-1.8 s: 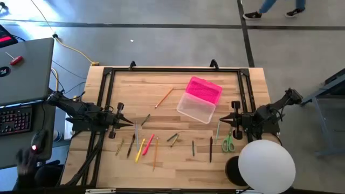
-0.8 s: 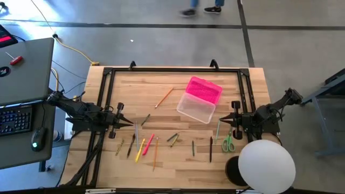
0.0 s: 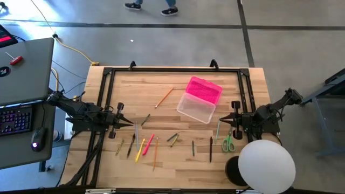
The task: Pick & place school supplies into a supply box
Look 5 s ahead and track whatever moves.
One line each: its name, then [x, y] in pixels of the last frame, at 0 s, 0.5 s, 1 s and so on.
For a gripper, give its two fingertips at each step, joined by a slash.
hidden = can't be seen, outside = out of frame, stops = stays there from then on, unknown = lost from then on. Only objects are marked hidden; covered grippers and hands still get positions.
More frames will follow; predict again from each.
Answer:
robot's left gripper: [134, 124]/[133, 126] [134, 124]/[133, 126] [134, 123]/[133, 126] [132, 125]/[132, 128] [131, 116]/[130, 119] [135, 112]/[135, 114] [131, 99]/[131, 101] [130, 98]/[130, 100] [130, 98]/[131, 100] [132, 102]/[132, 104] [133, 103]/[133, 105]
robot's right gripper: [220, 121]/[220, 121] [220, 121]/[220, 121] [220, 121]/[220, 121] [220, 119]/[220, 119] [223, 123]/[223, 123] [224, 105]/[224, 105] [223, 97]/[223, 97] [223, 126]/[223, 126] [235, 141]/[235, 141] stops

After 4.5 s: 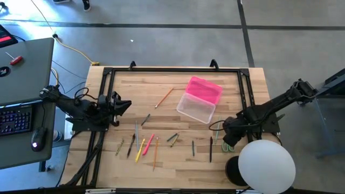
green scissors: [229, 141] [229, 141] [229, 141] [229, 141] hidden hidden hidden hidden [224, 124] [205, 110] [198, 109]
robot's left gripper: [132, 102]/[132, 104] [133, 103]/[133, 105] [136, 107]/[136, 109] [138, 110]/[138, 113] [138, 111]/[139, 114] stops
robot's right gripper: [235, 141]/[235, 140] [234, 139]/[234, 139] [236, 141]/[237, 141] [233, 142]/[235, 141] [233, 147]/[237, 146] [232, 147]/[235, 145] [231, 146]/[234, 144] [235, 143]/[235, 143] [230, 129]/[230, 129] [208, 114]/[208, 113] [207, 114]/[208, 114]

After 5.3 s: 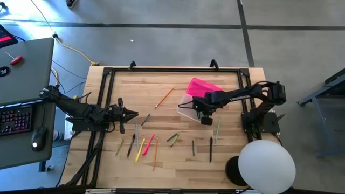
robot's left gripper: [138, 113]/[139, 115] [138, 113]/[139, 116] [139, 114]/[139, 116] [136, 106]/[136, 108] [140, 108]/[141, 110] [152, 108]/[153, 109] [154, 105]/[155, 106] [153, 104]/[156, 108] [152, 105]/[156, 108] [154, 106]/[158, 109] [155, 108]/[155, 108]
robot's right gripper: [205, 111]/[205, 111] [204, 113]/[204, 112] [204, 112]/[204, 108] [198, 111]/[198, 107] [181, 119]/[181, 114] [178, 132]/[178, 127] [190, 128]/[190, 123] [190, 123]/[190, 119] stops

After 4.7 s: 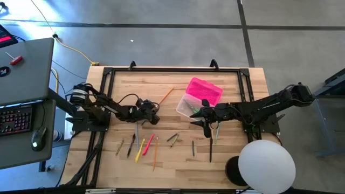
green scissors: [195, 110] [195, 110] [195, 110] [195, 110] [196, 110] [203, 109] [208, 108] hidden hidden hidden hidden
clear supply box with pink lid: [199, 101] [199, 101] [199, 101] [199, 101] [201, 100] [207, 98] [210, 97] stops
orange pencil: [164, 98] [166, 100] [168, 98] [174, 105] [181, 112] [190, 108] [193, 105] [195, 105] [198, 106] [201, 108] [203, 109]
robot's left gripper: [154, 106]/[157, 109] [156, 108]/[156, 108] [158, 106]/[158, 107] [161, 110]/[161, 110] [170, 109]/[170, 109] [178, 109]/[179, 109] [184, 106]/[184, 107] [185, 107]/[185, 107] [181, 106]/[181, 107] stops
robot's right gripper: [190, 123]/[190, 118] [190, 123]/[190, 118] [190, 123]/[190, 118] [190, 122]/[190, 117] [190, 121]/[190, 116] [190, 121]/[190, 116] [194, 110]/[196, 105] [186, 108]/[187, 103] [191, 106]/[191, 101] [196, 117]/[195, 112] [192, 118]/[191, 113]

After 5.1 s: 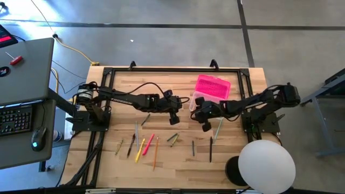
robot's left gripper: [181, 106]/[181, 107] [181, 106]/[181, 107] [181, 106]/[181, 107] [181, 106]/[181, 107] [181, 107]/[181, 108] [181, 107]/[181, 108] [178, 108]/[178, 109] [152, 104]/[152, 105] [135, 121]/[135, 122] [135, 117]/[136, 119] [143, 117]/[147, 122]
robot's right gripper: [192, 118]/[191, 113] [191, 117]/[189, 113] [187, 115]/[186, 111] [188, 111]/[188, 110] [200, 102]/[200, 101] [201, 105]/[201, 104] [197, 105]/[197, 102] [190, 111]/[191, 108] [187, 111]/[188, 108] [182, 109]/[183, 106] [182, 109]/[183, 106]

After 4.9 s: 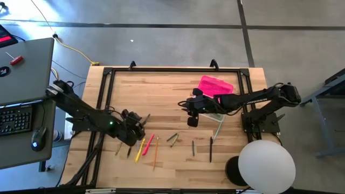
dark gray crayon: [146, 120] [146, 120] [146, 120] hidden hidden hidden hidden hidden hidden hidden [203, 113]
robot's left gripper: [142, 118]/[146, 123] [143, 115]/[147, 119] [146, 113]/[150, 117] [148, 114]/[150, 116] [161, 116]/[161, 117] [183, 102]/[183, 103] [204, 103]/[204, 104] [206, 101]/[207, 103] [201, 103]/[202, 106] [184, 80]/[185, 84] [161, 76]/[162, 80]
robot's right gripper: [182, 109]/[183, 106] [182, 109]/[183, 106] [182, 109]/[183, 106] [182, 109]/[183, 106] [183, 113]/[183, 110] [199, 126]/[200, 123] [209, 109]/[211, 106] [221, 112]/[224, 110] [223, 115]/[225, 113] [218, 127]/[219, 125] [215, 144]/[214, 142]

